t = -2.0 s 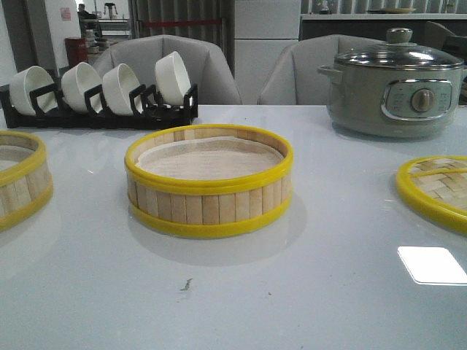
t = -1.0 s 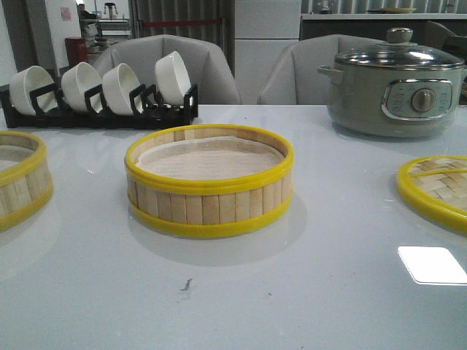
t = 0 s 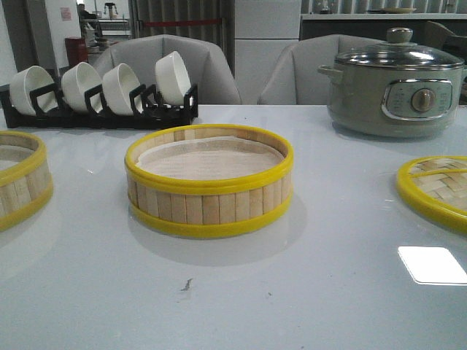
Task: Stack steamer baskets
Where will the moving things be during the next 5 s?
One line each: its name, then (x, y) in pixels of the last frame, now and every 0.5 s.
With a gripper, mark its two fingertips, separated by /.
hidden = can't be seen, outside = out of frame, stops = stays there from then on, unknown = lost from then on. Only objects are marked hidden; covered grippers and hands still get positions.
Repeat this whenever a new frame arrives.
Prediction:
bamboo steamer basket with yellow rims: (20, 179) (20, 179) (20, 179) (20, 179) (31, 172) (83, 135) (135, 99) (189, 114) (201, 134) (204, 137) (205, 136)
robot's left gripper: outside outside outside outside/(24, 141) outside/(31, 181) (24, 157)/(36, 158) (170, 71)/(180, 72) (249, 113)/(259, 114) (262, 142)/(272, 144) (263, 142)/(274, 144) (263, 141)/(276, 145)

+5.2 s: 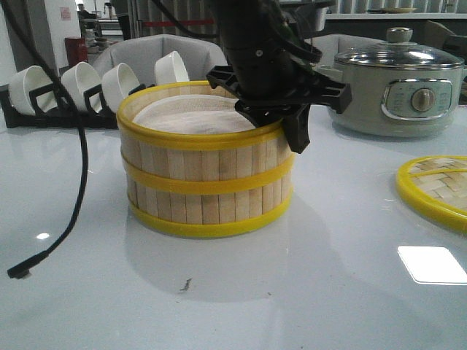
robot's left gripper: (264, 140)/(277, 144) (262, 137)/(275, 141) (257, 135)/(270, 139) (250, 131)/(271, 138) (248, 87)/(277, 95) outside outside outside outside outside outside

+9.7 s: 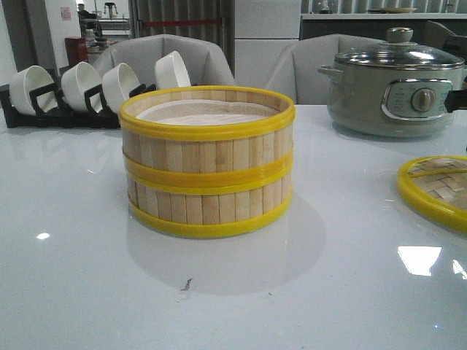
woven steamer lid with yellow rim: (439, 192) (439, 192) (439, 192) (439, 192) (437, 183) (430, 160) (316, 99) (230, 77) (205, 102) stops
robot's right gripper: outside outside outside outside outside outside (360, 18)/(381, 19) (213, 27)/(231, 29) (195, 60)/(213, 62) stops

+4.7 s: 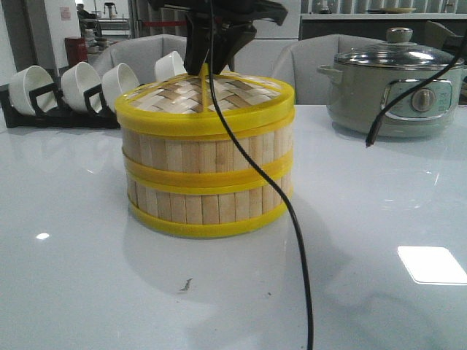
robot's right gripper: (195, 61)/(212, 63) (198, 61)/(215, 63) (193, 48)/(219, 51) outside outside outside outside stops

